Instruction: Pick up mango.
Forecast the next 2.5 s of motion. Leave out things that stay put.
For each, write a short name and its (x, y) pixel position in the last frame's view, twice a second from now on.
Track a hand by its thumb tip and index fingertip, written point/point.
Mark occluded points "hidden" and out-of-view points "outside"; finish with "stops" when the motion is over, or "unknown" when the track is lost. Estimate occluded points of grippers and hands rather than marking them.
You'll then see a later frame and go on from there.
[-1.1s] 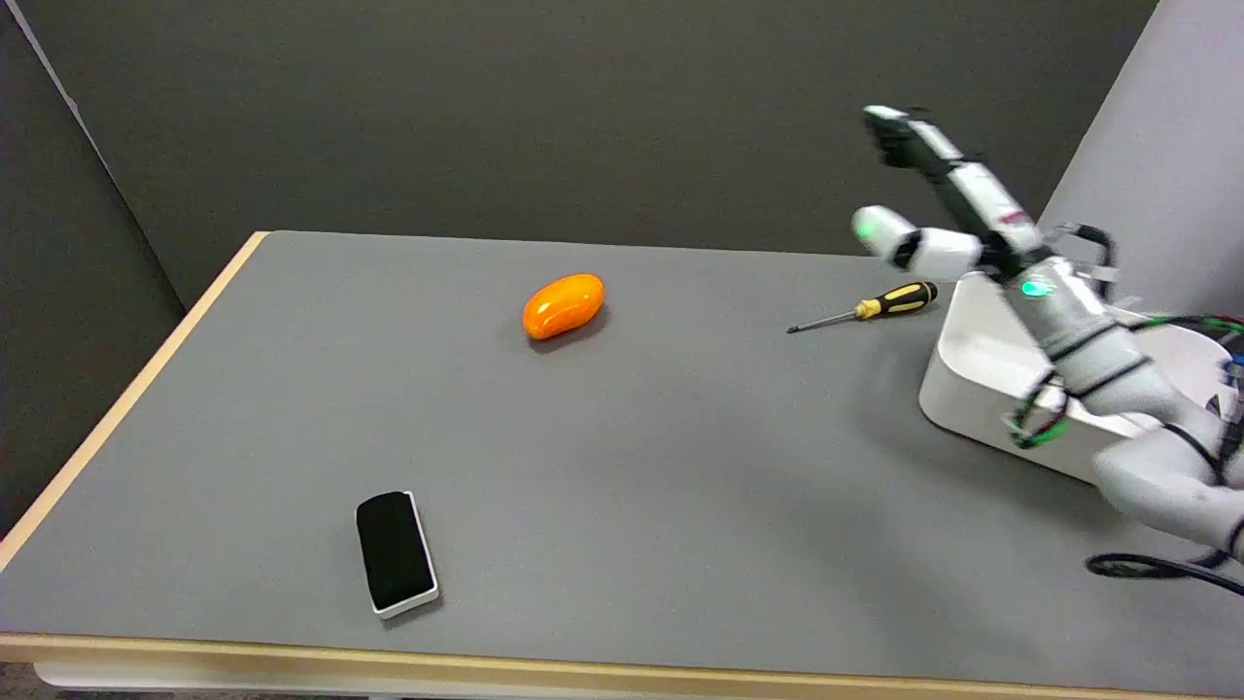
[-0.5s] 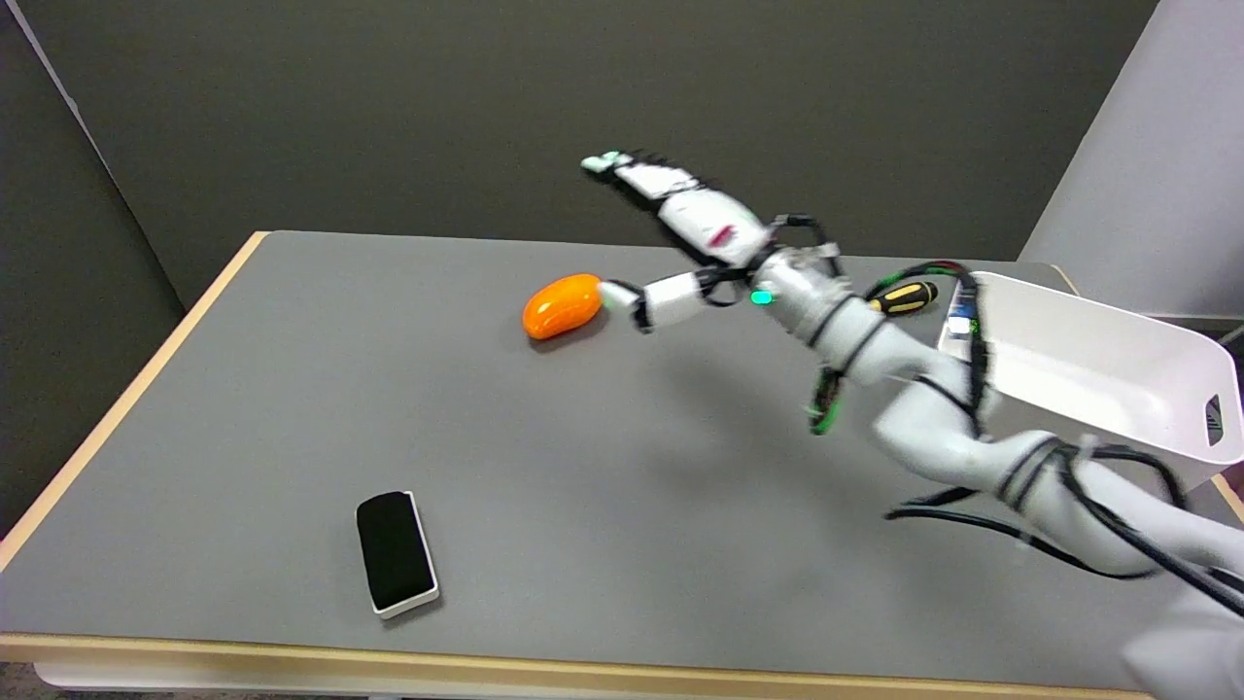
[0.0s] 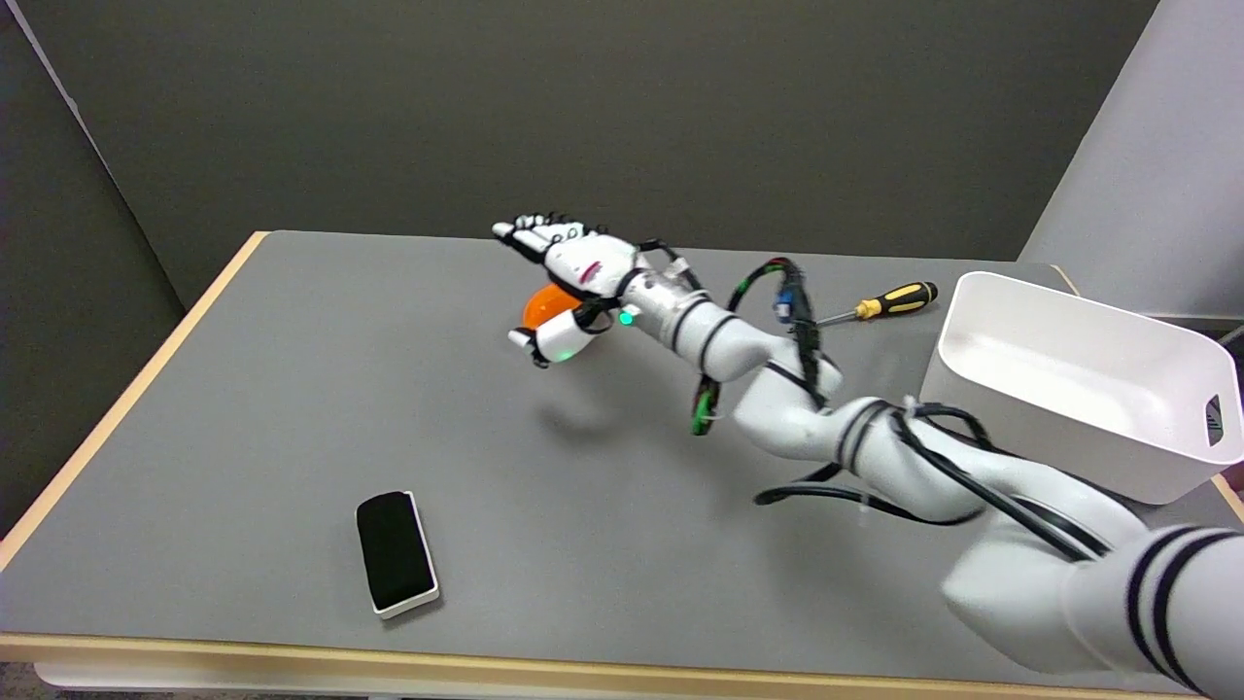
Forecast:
white five-fingered robot hand: (513, 334)/(498, 229) (508, 338)/(491, 242) (527, 338)/(511, 247) (549, 354)/(530, 266) (552, 361)/(552, 289) (558, 326)/(568, 256)

